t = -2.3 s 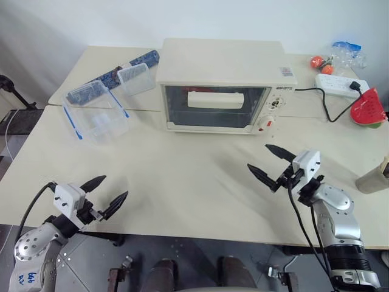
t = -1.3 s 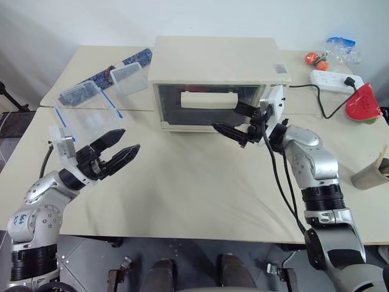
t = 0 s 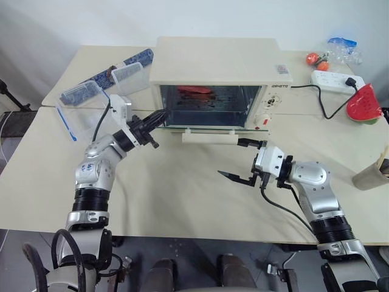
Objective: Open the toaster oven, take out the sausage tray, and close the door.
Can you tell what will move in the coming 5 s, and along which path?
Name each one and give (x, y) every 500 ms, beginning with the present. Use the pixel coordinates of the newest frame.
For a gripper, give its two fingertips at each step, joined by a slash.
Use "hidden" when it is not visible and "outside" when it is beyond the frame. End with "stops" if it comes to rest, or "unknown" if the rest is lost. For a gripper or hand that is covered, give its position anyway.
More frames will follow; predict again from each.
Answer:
glass toaster oven door: (210, 130) (209, 143) (207, 152) (205, 152) (202, 152) (201, 153) (199, 154) (198, 154) (205, 153) stops
metal baking tray: (207, 97) (209, 97) (208, 97) (205, 97) (201, 97) (200, 97) (198, 99) (197, 106) (207, 124) (213, 136) (204, 142)
red sausage: (194, 89) (196, 90) (196, 90) (193, 89) (189, 89) (188, 89) (186, 90) (183, 96) (192, 116) (196, 128) (185, 135)
left gripper: (167, 109)/(169, 113) (174, 133)/(176, 135) (167, 145)/(170, 148) (133, 144)/(141, 148) (123, 150)/(137, 158) (127, 149)/(143, 161) (137, 129)/(154, 144) (147, 115)/(163, 130) (135, 131)/(150, 140) (147, 147)/(157, 150) (164, 146)/(168, 147)
right gripper: (227, 140)/(218, 171) (265, 128)/(248, 157) (254, 112)/(238, 140) (209, 98)/(203, 124) (202, 97)/(200, 114) (201, 103)/(200, 109) (198, 108)/(198, 111) (197, 116)/(197, 119) (207, 137)/(208, 140) (214, 150)/(215, 154) (207, 156)/(208, 160)

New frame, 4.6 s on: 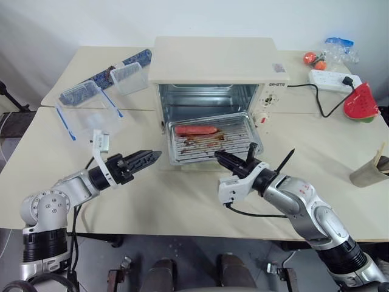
glass toaster oven door: (205, 152) (205, 152) (205, 152) (205, 153) (205, 153) (207, 153) (205, 143) (208, 120) (213, 107) (216, 107) (220, 108)
metal baking tray: (214, 138) (202, 144) (192, 146) (183, 148) (138, 158) (94, 172) (89, 172) (102, 173) (148, 174) (197, 180) (215, 184)
red sausage: (196, 130) (182, 136) (175, 146) (167, 156) (125, 168) (87, 185) (84, 184) (96, 183) (136, 181) (181, 183) (200, 186)
left gripper: (153, 151)/(162, 152) (167, 144)/(169, 146) (162, 152)/(163, 154) (157, 159)/(158, 162) (116, 173)/(118, 176) (81, 194)/(84, 196) (78, 193)/(82, 195) (89, 191)/(92, 194) (125, 186)/(127, 189) (168, 183)/(169, 186) (190, 182)/(189, 185)
right gripper: (215, 152)/(216, 156) (205, 158)/(207, 161) (202, 158)/(202, 173) (199, 159)/(198, 185) (246, 149)/(237, 173) (258, 164)/(256, 170) (253, 153)/(253, 155) (259, 113)/(258, 115) (266, 137)/(261, 152) (284, 179)/(274, 207) (293, 187)/(281, 217)

